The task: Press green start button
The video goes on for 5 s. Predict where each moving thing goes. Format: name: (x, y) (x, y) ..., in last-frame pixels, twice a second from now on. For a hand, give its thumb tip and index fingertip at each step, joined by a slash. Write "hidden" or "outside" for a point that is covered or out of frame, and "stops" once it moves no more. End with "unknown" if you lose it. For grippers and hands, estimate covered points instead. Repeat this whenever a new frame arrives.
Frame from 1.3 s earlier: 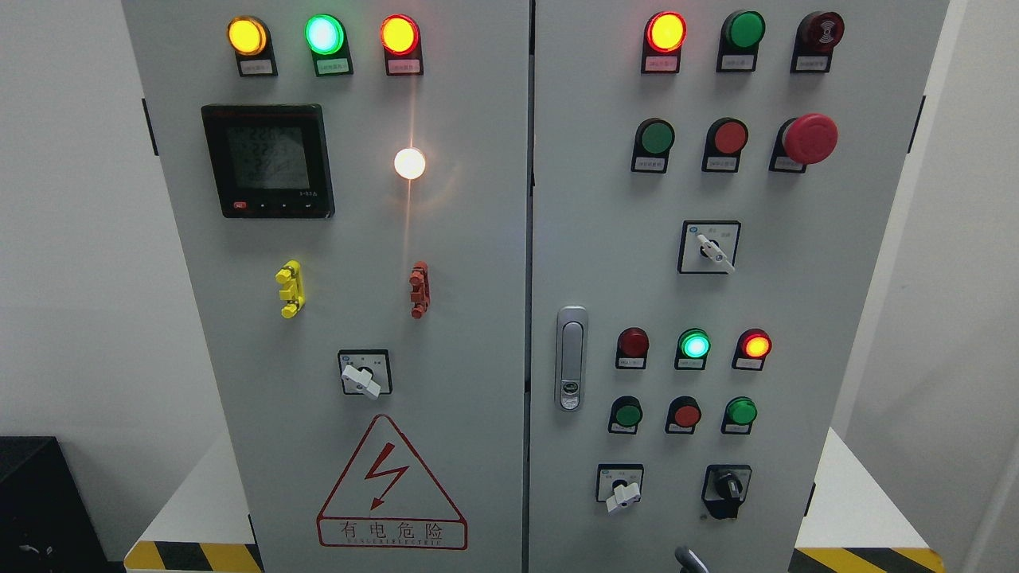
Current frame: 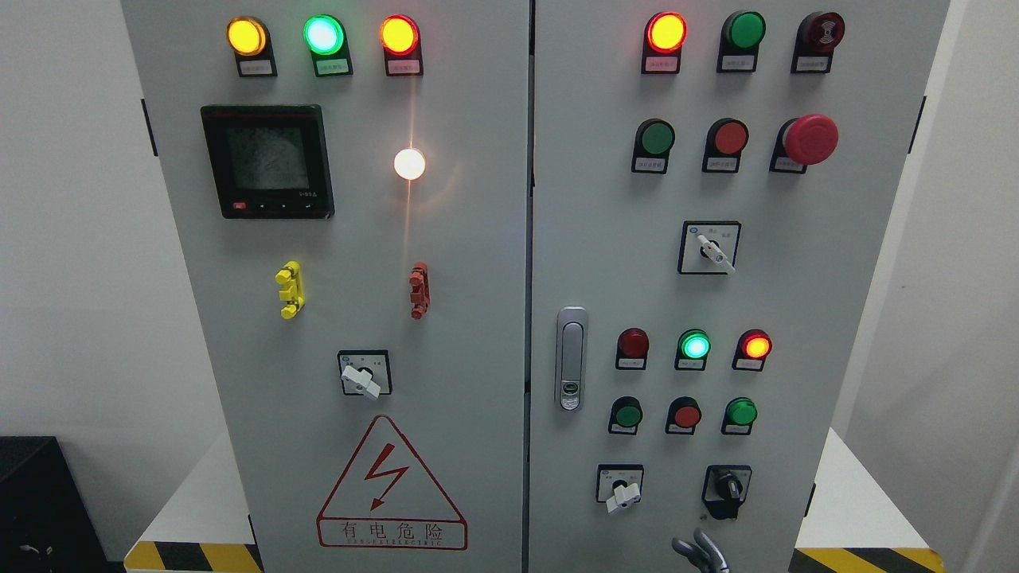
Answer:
grey five-fingered robot hand: (677, 571)/(697, 533) (667, 571)/(703, 510) (656, 571)/(699, 486) (643, 568)/(691, 466) (632, 552)/(680, 452) (621, 530)/(665, 436) (606, 513)/(646, 428) (598, 507)/(634, 419) (595, 502)/(630, 413) (594, 504)/(627, 415) (597, 512)/(630, 424)

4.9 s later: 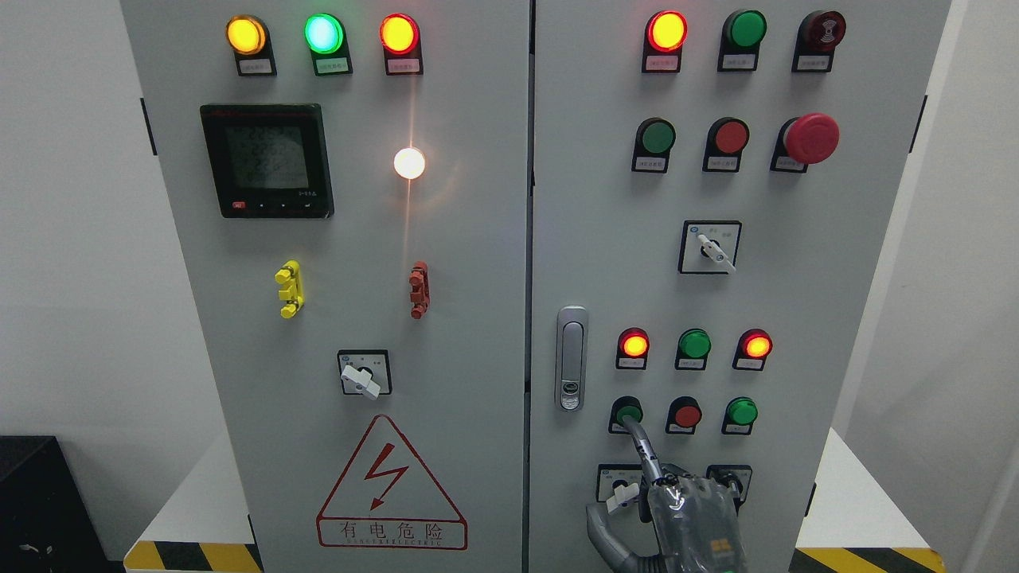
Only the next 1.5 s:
grey five-fingered robot hand: (594, 506)/(626, 419) (608, 535)/(648, 447) (640, 551)/(669, 459) (672, 567)/(689, 470)

